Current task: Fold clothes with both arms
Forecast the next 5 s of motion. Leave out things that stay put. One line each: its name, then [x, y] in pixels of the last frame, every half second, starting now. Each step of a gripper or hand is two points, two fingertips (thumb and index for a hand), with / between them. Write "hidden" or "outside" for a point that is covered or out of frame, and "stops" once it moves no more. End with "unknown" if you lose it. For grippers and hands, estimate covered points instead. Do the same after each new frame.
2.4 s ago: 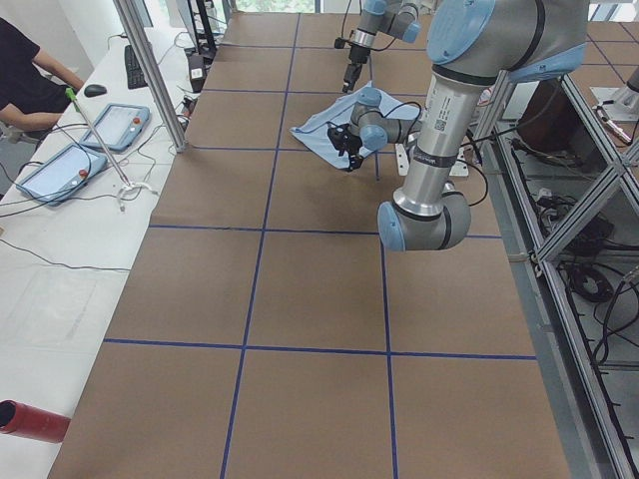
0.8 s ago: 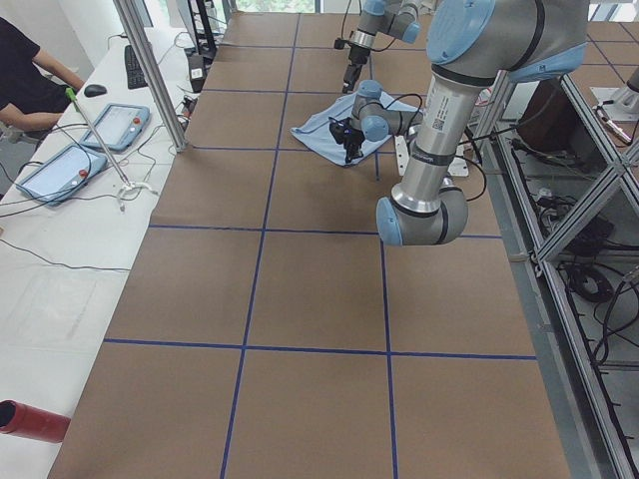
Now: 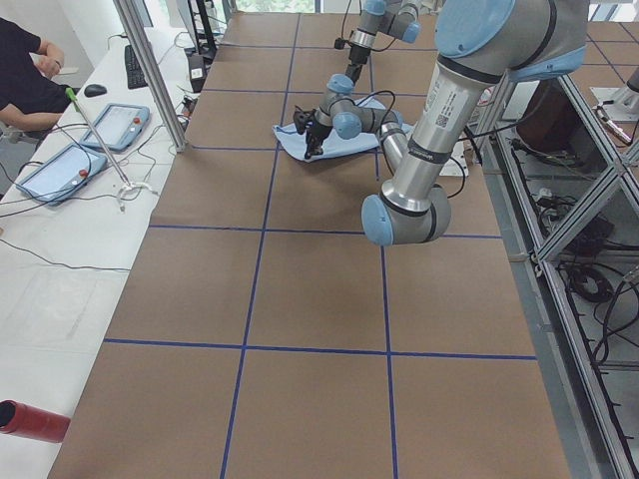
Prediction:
light blue garment: [337, 136] [323, 140] [309, 144] [295, 148] stops
hand on the left: [64, 116]/[68, 119] [48, 84]/[48, 84] [31, 53]/[29, 49] [15, 21]/[10, 14] stops
hand on the right: [42, 60]/[37, 66] [36, 48]/[30, 51] [30, 37]/[24, 35] [24, 25]/[18, 20] [25, 27]/[18, 22] stops
robot's left gripper: [306, 159]/[306, 158] [265, 162]/[265, 161] [237, 158]/[237, 158] [226, 162]/[227, 161] [212, 168]/[218, 153] [225, 169]/[234, 153] [243, 154]/[253, 138] stops
robot's right gripper: [345, 94]/[350, 92] [343, 93]/[349, 91] [342, 94]/[348, 92] [340, 96]/[345, 93] [335, 106]/[341, 102] [331, 119]/[335, 109] [335, 133]/[336, 120] [349, 135]/[348, 121] stops

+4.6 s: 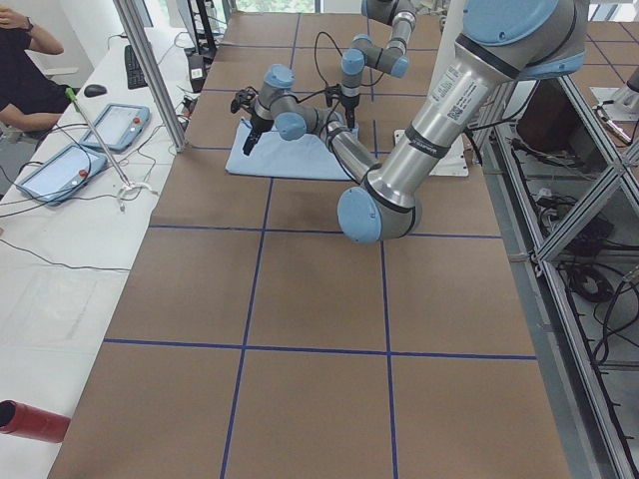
hand on the left: [15, 19]/[5, 13] [15, 19]/[5, 13] [16, 20]/[7, 15] [54, 52]/[55, 53] [82, 76]/[91, 79] [95, 88]/[104, 86] [99, 92]/[108, 88] stops
hand on the right: [25, 32]/[18, 27] [25, 32]/[18, 27] [26, 33]/[20, 28] [62, 57]/[64, 57] [85, 73]/[92, 75] stops
robot's right gripper: [350, 132]/[348, 117] [350, 132]/[348, 117] [346, 130]/[345, 115] [339, 122]/[338, 107] [332, 118]/[332, 104] [327, 130]/[327, 115] [331, 133]/[331, 118] [332, 133]/[332, 117] [331, 130]/[332, 114] [332, 121]/[333, 106] [328, 112]/[330, 98]

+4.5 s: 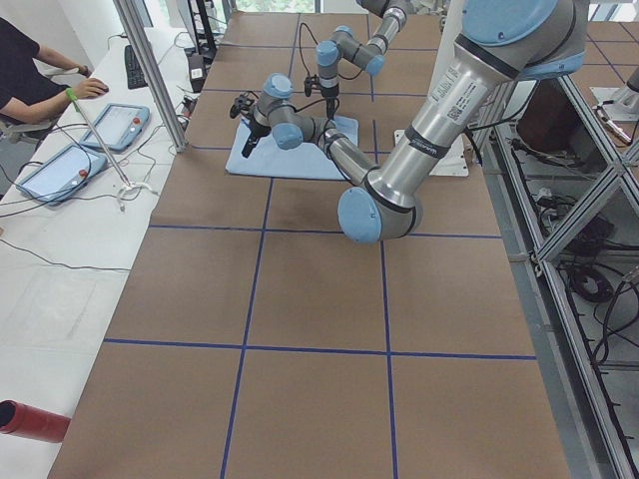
robot's left gripper: [245, 157]/[256, 140] [248, 156]/[259, 138] [253, 151]/[262, 133] stops
robot's right gripper: [332, 122]/[333, 107] [328, 113]/[330, 98] [318, 113]/[320, 99] [302, 125]/[304, 110] [293, 127]/[295, 113] [289, 125]/[291, 110] [289, 125]/[291, 111] [290, 126]/[292, 112] [291, 127]/[293, 112] [290, 124]/[293, 110] [289, 121]/[291, 107]

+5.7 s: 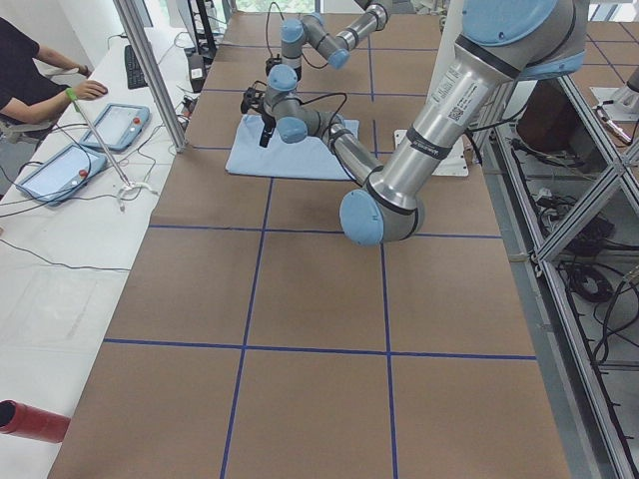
robot's left gripper: [264, 146]/[273, 126] [286, 153]/[288, 131] [323, 157]/[321, 138] [339, 173]/[335, 156] [343, 181]/[338, 165] [352, 180]/[346, 164] [359, 183]/[353, 167] stops
robot's right gripper: [292, 109]/[295, 97] [304, 99]/[307, 88] [320, 92]/[323, 82] [327, 96]/[331, 87] stops

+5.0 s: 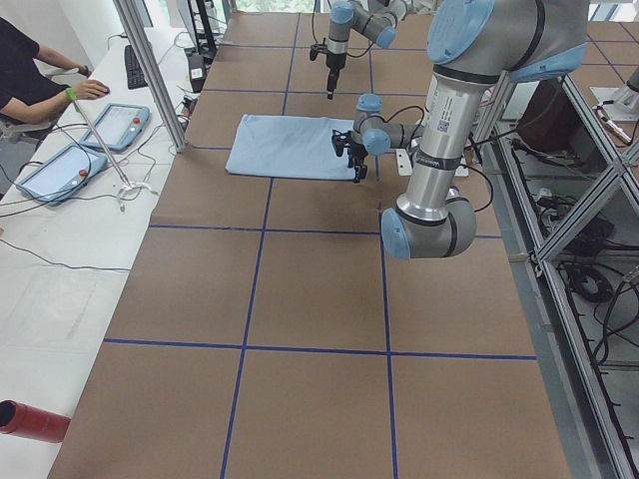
hand on the left: [100, 95]/[110, 91] [100, 95]/[110, 91] [97, 91]/[107, 88] [89, 79]/[99, 80] [82, 69]/[91, 72] outside outside outside outside outside outside
robot's left gripper: [356, 183]/[351, 168] [355, 181]/[352, 173] [354, 178]/[353, 174] [354, 172]/[354, 171] [357, 161]/[357, 160] [359, 159]/[359, 158] stops
robot's right gripper: [330, 100]/[334, 90] [330, 100]/[334, 90] [330, 100]/[334, 90] [330, 99]/[334, 89] [344, 112]/[351, 102] [351, 125]/[362, 115] [349, 128]/[361, 119] [349, 132]/[360, 122] [349, 133]/[361, 123] [352, 133]/[359, 126] [354, 130]/[355, 130]

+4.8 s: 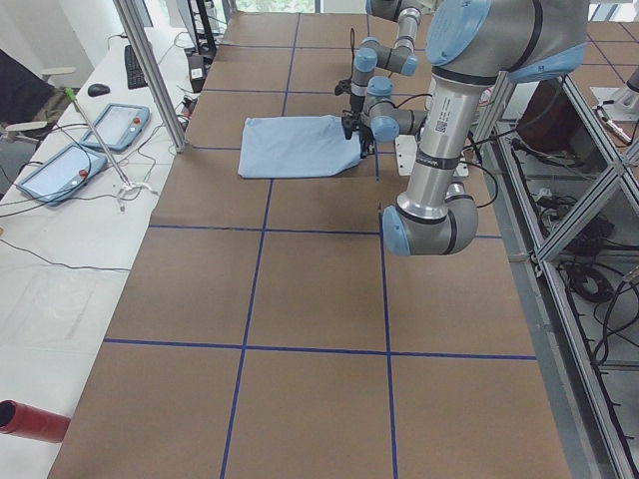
light blue garment: [302, 146] [302, 145] [311, 146] [320, 148] [323, 149] [317, 150] [310, 151] [303, 152] [293, 152] stops
hand on the right: outside outside outside outside outside outside outside [64, 79]/[61, 85] [67, 92]/[67, 98] [68, 97]/[70, 103] [68, 97]/[70, 103]
robot's left gripper: [362, 158]/[362, 157] [363, 156]/[362, 155] [368, 152]/[368, 151] [388, 146]/[387, 145] [379, 136]/[379, 135] [335, 140]/[334, 139] [307, 147]/[307, 146] [298, 147]/[298, 146] [262, 154]/[261, 152] [243, 161]/[241, 144] [235, 172]/[238, 151]
robot's right gripper: [354, 131]/[356, 129] [353, 130]/[353, 129] [355, 126]/[356, 125] [376, 123]/[376, 122] [368, 121]/[369, 121] [333, 125]/[334, 125] [310, 121]/[311, 121] [299, 127]/[300, 126] [278, 119]/[280, 119] [259, 110]/[272, 104] [267, 117]/[278, 108]

